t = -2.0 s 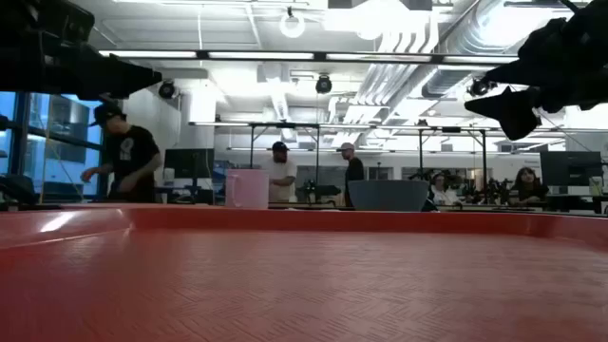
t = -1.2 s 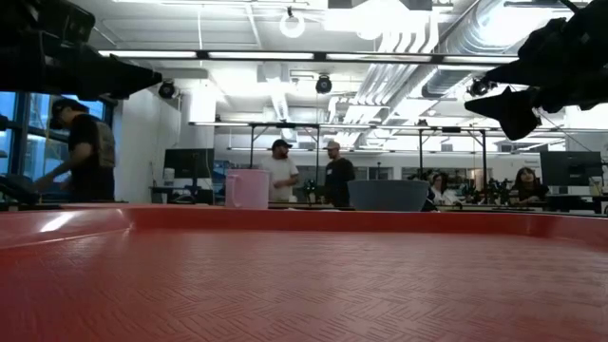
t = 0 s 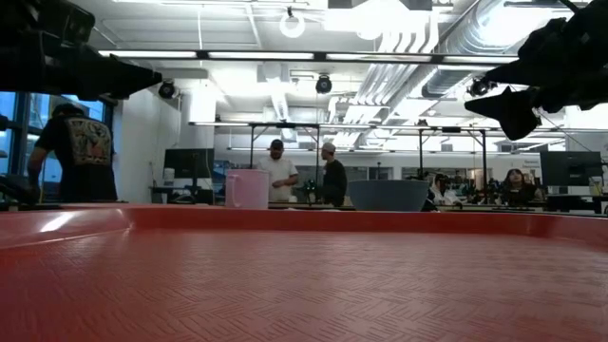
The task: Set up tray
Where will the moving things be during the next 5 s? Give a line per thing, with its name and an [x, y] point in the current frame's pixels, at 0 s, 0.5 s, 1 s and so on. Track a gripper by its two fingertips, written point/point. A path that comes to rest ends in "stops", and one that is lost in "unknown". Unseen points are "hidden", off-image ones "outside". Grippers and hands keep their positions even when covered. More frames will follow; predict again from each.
robot's left gripper: [161, 80]/[150, 77] [162, 79]/[152, 76] [158, 77]/[144, 72] [160, 77]/[147, 73] [159, 81]/[147, 80] outside [172, 16]/[169, 23] [176, 45]/[171, 54] [213, 105]/[204, 109] [228, 138]/[212, 133] [248, 133]/[230, 128]
robot's right gripper: [481, 92]/[465, 116] [481, 86]/[464, 110] [481, 83]/[464, 107] [476, 78]/[461, 101] [475, 65]/[460, 87] [464, 32]/[457, 48] [425, 28]/[424, 38] [438, 51]/[444, 51] [452, 57]/[457, 58] [457, 62]/[461, 63] [459, 64]/[463, 65]

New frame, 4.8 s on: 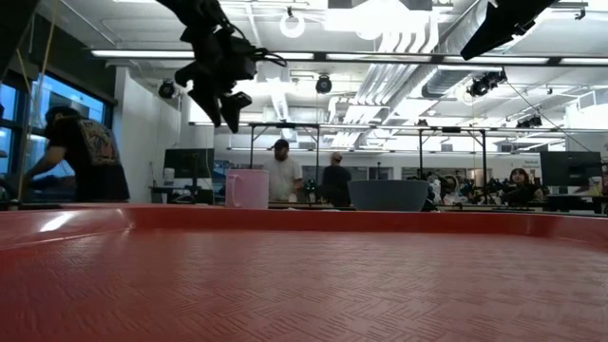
pink mug: [248, 189] [248, 189] [248, 189] [248, 189] [248, 189] [248, 189] [248, 189] [245, 189] [242, 181] [257, 144] [298, 84]
robot's left gripper: [236, 131]/[218, 124] [253, 142]/[245, 141] [242, 148]/[243, 144] [235, 150]/[244, 150] [236, 169]/[249, 169] [233, 173]/[244, 174] [236, 173]/[243, 173] [236, 195]/[241, 196] [242, 194]/[243, 194] [259, 150]/[259, 149] [315, 92]/[315, 91]

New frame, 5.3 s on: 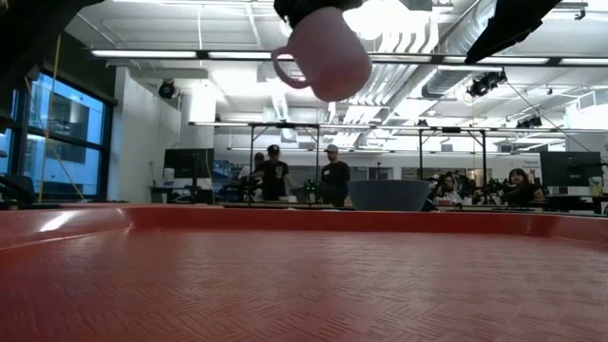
pink mug: [327, 55] [371, 121] [379, 117] [387, 113] [384, 125] [364, 161] [349, 170] [357, 176] [360, 180] stops
robot's left gripper: [348, 72]/[347, 71] [387, 132]/[386, 132] [410, 105]/[409, 105] [425, 115]/[424, 115] [417, 118]/[415, 118] [385, 171]/[383, 171] [377, 179]/[374, 179] [390, 177]/[380, 177] [393, 165]/[370, 165] [387, 90]/[365, 87] [329, 5]/[323, 11]
robot's right gripper: [466, 66]/[465, 70] [467, 66]/[466, 70] [468, 65]/[468, 68] [474, 61]/[475, 63] [481, 56]/[482, 59] stops

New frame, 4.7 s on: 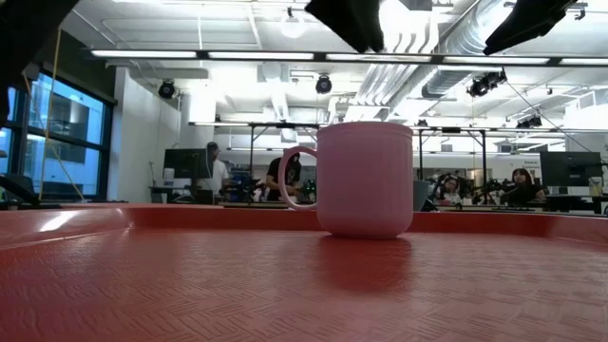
pink mug: [360, 180] [360, 180] [360, 180] [360, 180] [360, 180] [360, 180] [360, 180] [360, 180] [365, 180] [374, 181] [382, 181]
robot's left gripper: [372, 47]/[357, 49] [284, 2]/[280, 7] [232, 1]/[230, 5] [198, 31]/[196, 36] [183, 41]/[181, 46] stops
robot's right gripper: [483, 55]/[482, 61] [486, 57]/[485, 63] [462, 40]/[452, 54] [425, 33]/[413, 49] [423, 46]/[401, 69] [423, 70]/[390, 84] [448, 98]/[400, 113] [419, 106]/[372, 117] [414, 144]/[368, 150] [405, 147]/[388, 149] [413, 152]/[412, 152]

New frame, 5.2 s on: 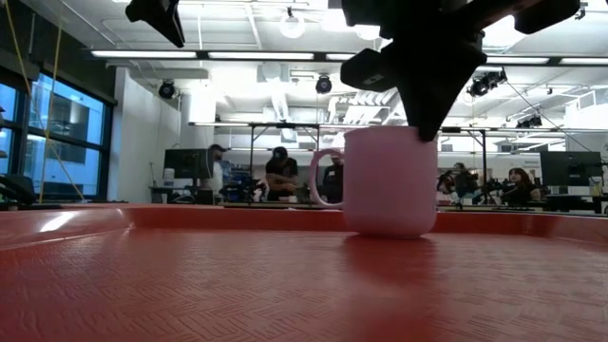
pink mug: [386, 181] [430, 166] [477, 165] [505, 177] [501, 150] [514, 165] [507, 161] [491, 161] [506, 171] [514, 178] [511, 180]
robot's right gripper: [425, 154]/[425, 154] [479, 137]/[479, 137] [509, 130]/[509, 130] [534, 152]/[534, 152] [525, 107]/[525, 107] [545, 129]/[545, 130] [538, 126]/[538, 126] [523, 128]/[523, 128] [534, 147]/[534, 147] [542, 143]/[526, 147] [539, 139]/[496, 148]

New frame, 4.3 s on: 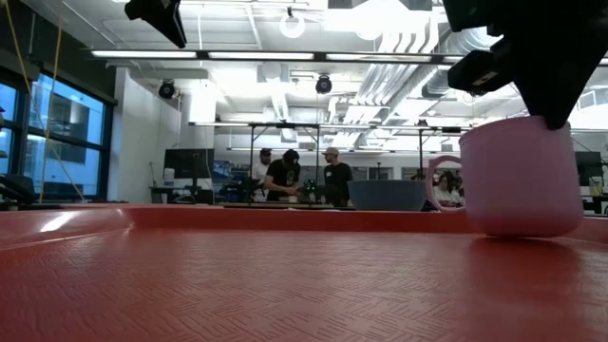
robot's left gripper: [186, 44]/[184, 48] [185, 44]/[184, 48] [185, 44]/[183, 49] [176, 47]/[174, 52] [152, 35]/[151, 40] [137, 73]/[134, 77] [145, 128]/[137, 131] [142, 148]/[120, 149] [141, 155]/[126, 172] [126, 191]/[108, 211] [135, 183]/[113, 211]
robot's right gripper: [549, 142]/[547, 143] [545, 142]/[506, 151] [511, 86]/[471, 102] [414, 52]/[403, 45] [454, 35]/[450, 33] [492, 51]/[489, 53] [490, 74]/[485, 75] [496, 77]/[489, 77] stops

